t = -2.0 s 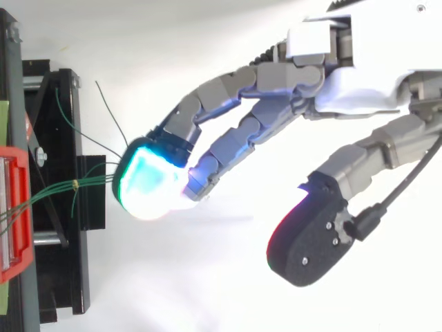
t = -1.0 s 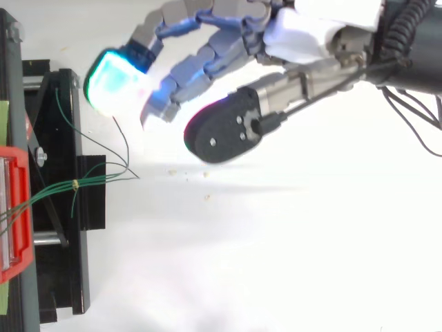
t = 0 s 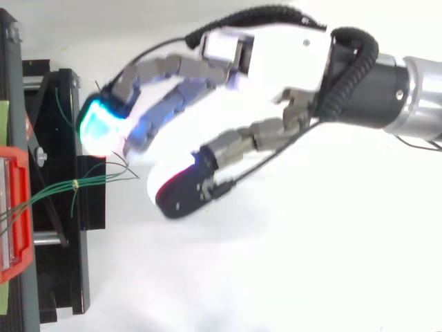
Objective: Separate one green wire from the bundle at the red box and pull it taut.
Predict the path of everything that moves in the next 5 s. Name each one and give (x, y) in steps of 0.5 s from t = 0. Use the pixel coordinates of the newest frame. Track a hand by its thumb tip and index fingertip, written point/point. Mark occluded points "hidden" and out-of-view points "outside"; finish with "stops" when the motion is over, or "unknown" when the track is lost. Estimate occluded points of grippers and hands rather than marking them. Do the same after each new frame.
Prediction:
green wire bundle: (75, 178) (87, 274) (81, 251) (85, 254) (88, 257) (92, 261) (99, 268) (105, 274) (110, 279) (113, 279) (114, 275)
robot hand: (155, 203)/(95, 154) (171, 325)/(92, 276) (158, 295)/(84, 256) (150, 296)/(78, 261) (143, 298)/(72, 267) (136, 300)/(69, 274) (131, 304)/(79, 285) (126, 307)/(88, 296) (125, 313)/(96, 304) (129, 316)/(105, 306) (132, 312)/(112, 302)

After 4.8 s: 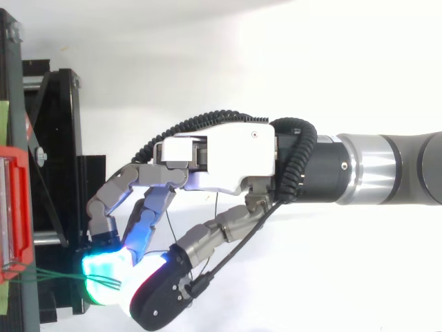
green wire bundle: (115, 277) (114, 271) (113, 265) (113, 258) (112, 251) (111, 249) (109, 248) (107, 246) (105, 243) (103, 240) (102, 236)
robot hand: (130, 313)/(110, 304) (136, 312)/(114, 298) (138, 309)/(114, 291) (127, 299)/(106, 284) (117, 290)/(97, 277) (114, 288)/(94, 277) (113, 287)/(94, 277) (118, 288)/(97, 274) (123, 290)/(101, 270) (119, 283)/(102, 266) (127, 284)/(103, 263)

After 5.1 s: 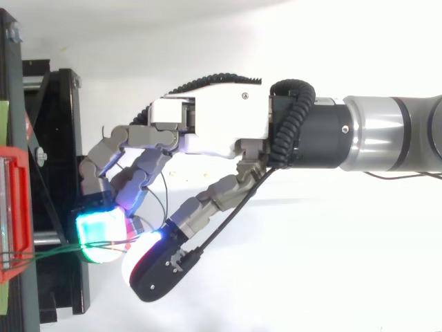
green wire bundle: (102, 235) (105, 234) (106, 233) (105, 231) (103, 228) (103, 227) (104, 229) (102, 220) (103, 207) (107, 212) (108, 207)
robot hand: (129, 285)/(104, 262) (110, 277)/(94, 263) (96, 270)/(87, 263) (101, 270)/(89, 259) (106, 271)/(90, 255) (112, 275)/(92, 253) (111, 278)/(89, 256) (98, 263)/(83, 247) (94, 250)/(83, 234) (101, 258)/(90, 239) (112, 258)/(100, 233)

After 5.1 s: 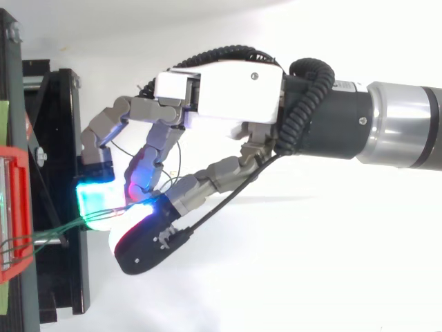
green wire bundle: (108, 204) (108, 191) (108, 179) (110, 184) (113, 190) (111, 187) (110, 185) (109, 189) stops
robot hand: (115, 256)/(102, 230) (107, 232)/(104, 216) (94, 203)/(102, 200) (106, 211)/(107, 198) (113, 218)/(110, 199) (115, 228)/(108, 208) (109, 229)/(102, 211) (117, 242)/(102, 216) (104, 228)/(102, 215) (106, 233)/(102, 215) (106, 235)/(99, 213)

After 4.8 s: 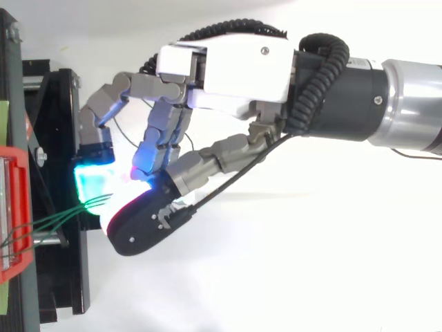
green wire bundle: (109, 190) (110, 190) (111, 191) (115, 193) (120, 198) (120, 198) (114, 185) (115, 183) (122, 185) (127, 193) (131, 201)
robot hand: (107, 236)/(99, 214) (105, 233)/(99, 211) (102, 230)/(98, 209) (109, 232)/(102, 209) (121, 236)/(108, 210) (123, 240)/(110, 214) (108, 232)/(102, 213) (111, 222)/(107, 211) (118, 216)/(119, 210) (126, 224)/(126, 215) (135, 237)/(132, 221)

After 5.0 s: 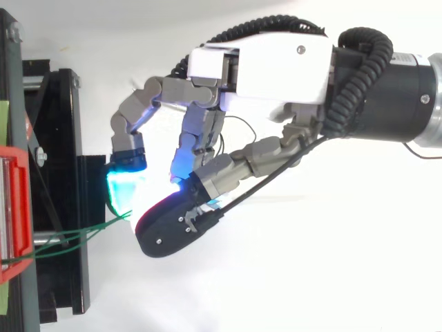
green wire bundle: (131, 201) (133, 212) (132, 214) (129, 211) (125, 211) (123, 214) (123, 217) (125, 218) (126, 218) (126, 220) (129, 223)
robot hand: (135, 237)/(132, 221) (136, 246)/(129, 227) (130, 242)/(127, 229) (123, 237)/(121, 227) (123, 241)/(117, 229) (128, 251)/(116, 231) (141, 264)/(114, 235) (138, 264)/(117, 236) (132, 261)/(121, 237) (133, 262)/(124, 236) (136, 262)/(125, 236)

